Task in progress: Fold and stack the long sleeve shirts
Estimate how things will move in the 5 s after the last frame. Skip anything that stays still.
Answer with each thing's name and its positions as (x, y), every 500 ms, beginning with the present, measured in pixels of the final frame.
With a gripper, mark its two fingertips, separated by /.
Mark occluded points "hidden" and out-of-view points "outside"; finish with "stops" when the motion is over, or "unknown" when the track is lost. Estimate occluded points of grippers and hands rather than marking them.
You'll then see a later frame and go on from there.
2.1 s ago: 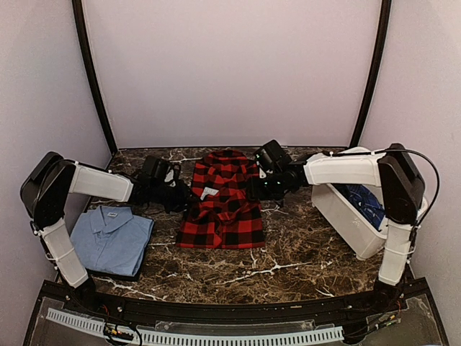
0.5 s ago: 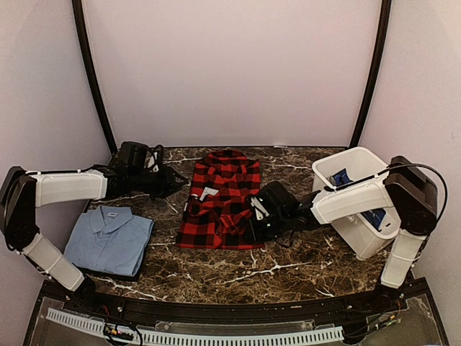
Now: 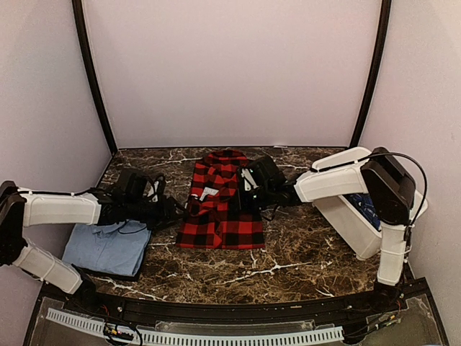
robot's left gripper: (179, 221)/(189, 213) (192, 217)/(202, 209) (206, 199)/(210, 196) (202, 193)/(209, 189) (187, 194)/(196, 186) (189, 203)/(198, 195) (188, 203)/(198, 196) (185, 204)/(195, 198) (190, 202)/(193, 200) (189, 202)/(194, 199) (186, 202)/(192, 199)
robot's right gripper: (229, 206)/(234, 206) (227, 208)/(234, 208) (244, 188)/(256, 189) (249, 203)/(264, 203) (246, 197)/(259, 198) (245, 196)/(257, 197) (246, 194)/(254, 195) (248, 195)/(253, 195) stops

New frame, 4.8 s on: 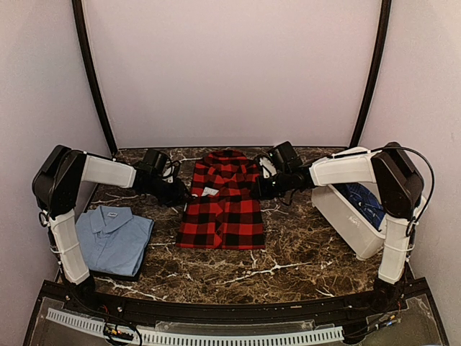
robot's left gripper: (186, 202)/(193, 199) (187, 203)/(193, 200) (190, 204)/(192, 203) (191, 197)/(191, 197) (188, 197)/(189, 197) (178, 196)/(188, 192) (179, 204)/(187, 199) (175, 219)/(183, 214) (175, 236)/(183, 232) (177, 242)/(184, 238) (177, 245)/(182, 243)
robot's right gripper: (251, 194)/(251, 194) (250, 193)/(251, 193) (251, 194)/(251, 194) (251, 193)/(251, 193) (250, 191)/(253, 190) (257, 186)/(270, 184) (227, 202)/(234, 200) (225, 205)/(236, 202) (238, 200)/(247, 198) (256, 240)/(265, 238) (260, 247)/(269, 245)

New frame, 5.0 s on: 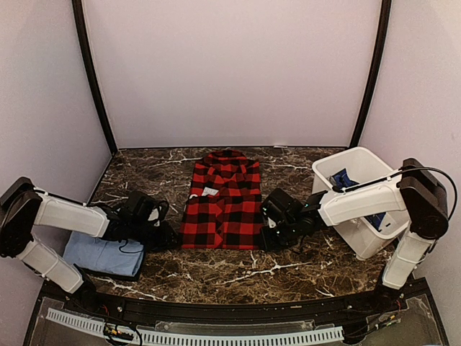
red and black plaid shirt: (223, 202) (223, 202) (223, 202) (223, 201) (224, 196) (225, 191) (226, 189) (228, 201) (228, 231) stops
robot's left gripper: (177, 245)/(182, 243) (177, 246)/(182, 243) (178, 245)/(182, 244) (181, 246)/(181, 246) (177, 262)/(177, 262) (175, 228)/(175, 228) (200, 162)/(200, 162) (200, 181)/(201, 181) (192, 206)/(192, 206) (182, 206)/(191, 199) (185, 202)/(192, 198)
robot's right gripper: (260, 246)/(269, 245) (260, 246)/(269, 245) (259, 247)/(263, 247) (262, 246)/(262, 246) (268, 263)/(268, 263) (265, 229)/(266, 229) (260, 173)/(260, 173) (259, 182)/(259, 182) (269, 209)/(269, 209) (266, 198)/(278, 199) (242, 203)/(253, 201)

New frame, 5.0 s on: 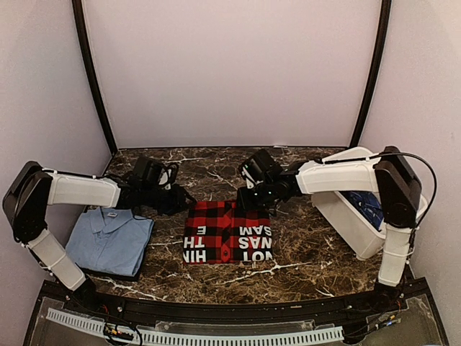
robot's left gripper: (189, 207)/(196, 203) (200, 224)/(207, 222) (200, 229)/(207, 227) (205, 200)/(211, 198) (204, 200)/(210, 198) (205, 198)/(211, 196) (194, 182)/(203, 178) (175, 227)/(184, 221) (178, 235)/(186, 230) (182, 236)/(189, 231) (193, 235)/(194, 234)
robot's right gripper: (237, 205)/(247, 203) (229, 208)/(241, 206) (248, 202)/(257, 201) (251, 202)/(259, 201) (241, 219)/(251, 216) (249, 250)/(259, 247) (244, 235)/(255, 233) (222, 231)/(232, 228) (223, 240)/(232, 237) (223, 219)/(234, 216) (250, 222)/(260, 220)

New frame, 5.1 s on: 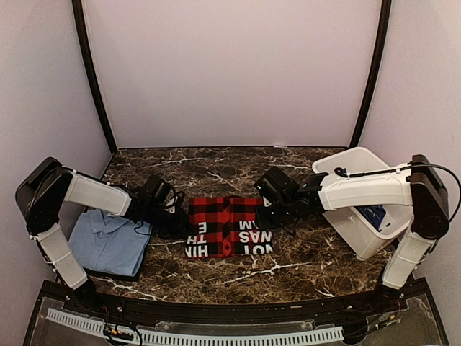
red and black plaid shirt: (229, 228) (219, 222) (204, 214) (195, 208) (197, 206) (198, 203) (206, 209) (223, 227) stops
robot's left gripper: (193, 234)/(194, 234) (182, 222)/(183, 222) (177, 207)/(178, 207) (193, 176)/(194, 175) (211, 178)/(212, 177) (212, 177)/(213, 177) (226, 190)/(227, 189) (248, 211)/(259, 204) (185, 195)/(196, 186) (178, 229)/(191, 221) (192, 235)/(200, 231)
robot's right gripper: (256, 222)/(266, 220) (256, 227)/(261, 226) (241, 230)/(246, 229) (193, 229)/(197, 228) (187, 231)/(190, 231) (203, 229)/(208, 230) (235, 207)/(242, 208) (265, 200)/(280, 202) (256, 220)/(271, 220) (255, 231)/(269, 232) (252, 231)/(259, 231)

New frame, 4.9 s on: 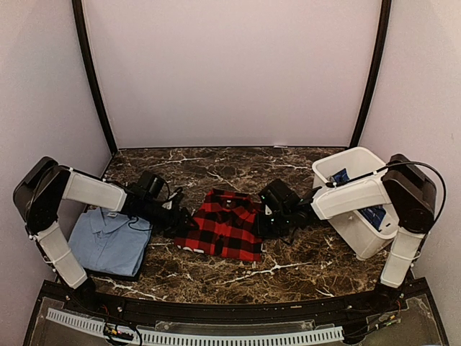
red and black plaid shirt: (223, 227) (225, 224) (231, 233) (231, 234) (232, 229) (233, 228) (233, 228) (235, 229) (252, 230) (258, 231) (258, 231)
folded light blue shirt: (109, 241) (109, 241) (109, 241) (109, 241) (109, 241) (109, 241) (109, 241) (109, 241) (109, 241) (115, 237) (136, 223)
folded black shirt: (108, 249) (108, 249) (108, 249) (108, 249) (108, 249) (108, 249) (108, 249) (108, 249) (108, 249) (115, 244) (135, 230)
robot's left gripper: (187, 234)/(198, 228) (197, 219)/(198, 218) (183, 234)/(196, 228) (194, 222)/(201, 219) (200, 224)/(204, 223) (193, 216)/(203, 211) (172, 223)/(183, 217) (126, 218)/(141, 208) (95, 231)/(113, 209) (105, 247)/(121, 225) (123, 230)/(137, 208)
robot's right gripper: (251, 231)/(263, 232) (250, 222)/(250, 222) (266, 235)/(275, 235) (255, 216)/(267, 215) (245, 217)/(254, 216) (245, 211)/(258, 209) (232, 224)/(246, 222) (220, 242)/(234, 238) (241, 242)/(255, 238) (242, 235)/(258, 232) (238, 222)/(253, 219)

